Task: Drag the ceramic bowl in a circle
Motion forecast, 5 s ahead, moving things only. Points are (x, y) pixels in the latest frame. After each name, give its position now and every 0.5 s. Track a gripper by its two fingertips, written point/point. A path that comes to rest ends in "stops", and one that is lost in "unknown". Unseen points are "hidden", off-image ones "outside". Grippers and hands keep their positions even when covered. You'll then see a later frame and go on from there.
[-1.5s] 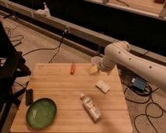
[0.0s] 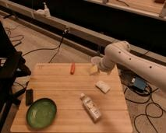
green ceramic bowl: (41, 113) (41, 113) (41, 113) (41, 113) (41, 113) (41, 113) (41, 113) (41, 113) (42, 114) (44, 110) (47, 105)
robot's right gripper: (92, 75)/(108, 74) (92, 75)/(108, 74) (82, 80)/(98, 77) (66, 92)/(82, 85) (66, 93)/(82, 86) (53, 101)/(68, 94) (48, 108)/(63, 99) (51, 106)/(61, 100) (55, 105)/(57, 103) (64, 102)/(65, 102) (68, 93)/(69, 93)

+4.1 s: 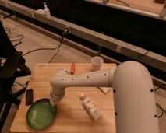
green ceramic bowl: (42, 114) (44, 109) (47, 104) (43, 110) (52, 109) (58, 100) (48, 104) (54, 111) (55, 105) (44, 107) (44, 110)
robot's right gripper: (56, 104)/(57, 104) (66, 101)/(67, 101) (67, 92)/(68, 92) (55, 98)/(56, 98) (68, 105)/(69, 105) (72, 90)/(72, 89) (58, 95)/(59, 94) (67, 103)/(68, 103) (72, 92)/(73, 91) (55, 96)/(56, 95) (60, 105)/(61, 105)

